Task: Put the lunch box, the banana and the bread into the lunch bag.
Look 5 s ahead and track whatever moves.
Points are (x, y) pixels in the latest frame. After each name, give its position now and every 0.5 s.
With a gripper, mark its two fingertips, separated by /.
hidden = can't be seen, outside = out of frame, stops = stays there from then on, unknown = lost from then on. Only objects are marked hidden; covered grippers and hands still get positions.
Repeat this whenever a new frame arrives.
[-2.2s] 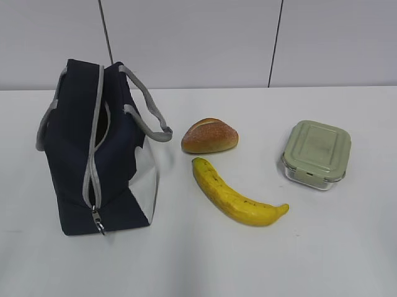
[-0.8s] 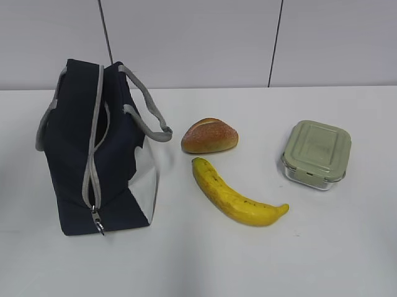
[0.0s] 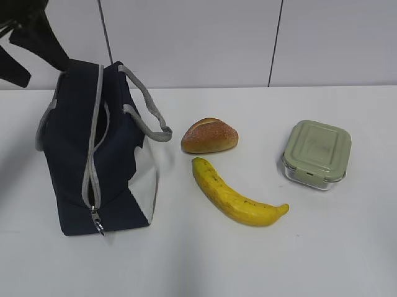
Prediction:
robot's left gripper: (34, 81)/(64, 68) (53, 95)/(81, 85) (60, 95)/(78, 89) (68, 94)/(68, 94) (83, 88)/(83, 88) stops
robot's right gripper: outside outside outside outside outside outside outside (384, 141)/outside (340, 148)/(373, 158) (358, 143)/(380, 157) (339, 152)/(357, 170)

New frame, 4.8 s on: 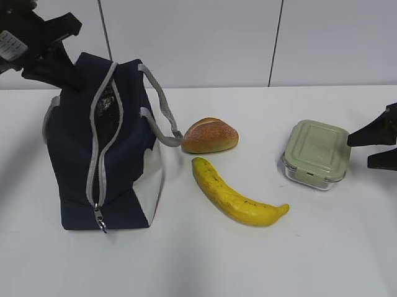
navy lunch bag with grey handles: (104, 146) (104, 146) (104, 146) (104, 146) (104, 146) (104, 146) (105, 146) (112, 142) (116, 142) (118, 142) (120, 143)
lunch box with green lid: (316, 155) (316, 155) (316, 155) (315, 155) (314, 154) (315, 148) (304, 125) (264, 71) (228, 76) (194, 97) (163, 114)
robot's left gripper: (83, 88)/(83, 88) (83, 88)/(83, 88) (83, 89)/(83, 89) (83, 89)/(83, 89) (82, 89)/(83, 89) (82, 89)/(82, 89) (83, 88)/(83, 88) (91, 80)/(91, 80) (95, 77)/(95, 76) stops
robot's right gripper: (348, 144)/(366, 161) (333, 152)/(350, 170) (329, 150)/(343, 168) (328, 153)/(340, 170) (326, 154)/(333, 166) (326, 149)/(333, 162) (319, 126)/(326, 139) (274, 67)/(283, 83) (213, 18)/(225, 39) (165, 66)/(183, 83) (174, 103)/(193, 113)

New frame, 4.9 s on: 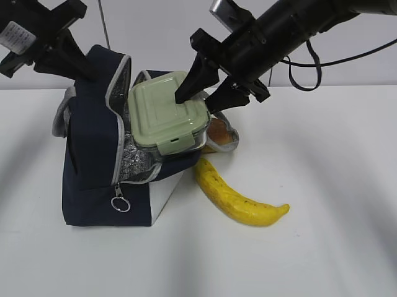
navy lunch bag with grey handles: (120, 143) (120, 143) (120, 144) (120, 144) (119, 144) (118, 144) (116, 145) stops
lunch box with green lid: (168, 114) (147, 114) (133, 130) (126, 144) (125, 154) (127, 158) (125, 158) (122, 159) stops
robot's left gripper: (96, 78)/(97, 78) (96, 81)/(96, 81) (97, 81)/(97, 81) (97, 81)/(97, 81) (96, 82)/(96, 82) (96, 83)/(96, 83) (94, 86)/(95, 86) (91, 90)/(91, 90) stops
robot's right gripper: (178, 101)/(196, 112) (148, 105)/(169, 112) (130, 129)/(151, 134) (111, 141)/(132, 144) (108, 147)/(136, 150) (136, 89)/(163, 86) (200, 43)/(227, 33) (252, 144)/(274, 127) (252, 219)/(268, 196) (241, 218)/(253, 192) (233, 235)/(246, 207)

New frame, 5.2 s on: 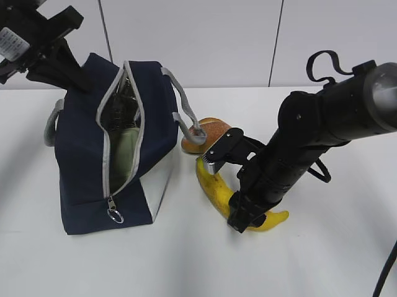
lunch box with green lid: (122, 159) (123, 159) (124, 159) (125, 158) (127, 158) stops
yellow banana: (233, 202) (256, 170) (279, 137) (243, 90) (173, 82) (142, 106) (132, 131) (123, 157) hidden hidden hidden
robot's left gripper: (91, 90)/(91, 90) (91, 90)/(91, 90) (91, 90)/(91, 90) (95, 87)/(95, 87) (96, 84)/(96, 84) stops
robot's right gripper: (233, 228)/(242, 209) (246, 230)/(253, 214) (287, 185)/(295, 167) (232, 108)/(248, 98) (156, 98)/(173, 95) (124, 119)/(140, 119) (111, 125)/(129, 126) (111, 123)/(133, 123) (200, 101)/(216, 90) (242, 115)/(253, 98) (254, 107)/(261, 92)

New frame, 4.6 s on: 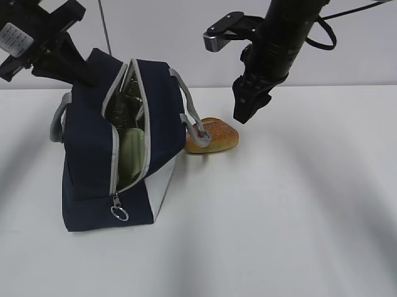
brown bread roll: (210, 136) (210, 136) (210, 136) (212, 136) (214, 137) (201, 120) (179, 92) (157, 68) (141, 108) (143, 113) (138, 112)
robot's right gripper: (242, 119)/(251, 103) (245, 108)/(252, 88) (224, 129)/(224, 104) (209, 149)/(209, 124) (209, 149)/(209, 132) (244, 118)/(247, 103) (213, 41)/(226, 37) (154, 74)/(171, 73) (136, 123)/(157, 121) (127, 122)/(157, 114) (115, 115)/(145, 109)

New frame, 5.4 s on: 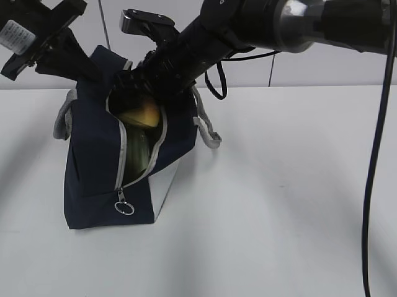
navy lunch bag with grey handles: (121, 141) (121, 141) (120, 141) (120, 141) (120, 141) (129, 135) (140, 127) (152, 120) (164, 114) (177, 108) (181, 103)
brown bread roll: (133, 110) (134, 128) (134, 146) (134, 150) (134, 150) (141, 147) (150, 143) (159, 139) (171, 127) (184, 113) (187, 107)
robot's left gripper: (100, 80)/(100, 80) (100, 80)/(100, 80) (100, 80)/(100, 80) (100, 82)/(100, 82) (100, 82)/(100, 82) (100, 82)/(100, 82) (99, 83)/(99, 83) (112, 67)/(112, 67) (145, 51)/(145, 51) (161, 53)/(161, 53) (162, 52)/(162, 52)
robot's right gripper: (111, 111)/(141, 105) (112, 125)/(140, 108) (154, 113)/(174, 93) (190, 58)/(216, 43) (196, 86)/(220, 87) (170, 105)/(190, 112) (167, 108)/(172, 110) (179, 100)/(179, 100) (205, 77)/(205, 77) (210, 77)/(211, 77) (209, 68)/(209, 68)

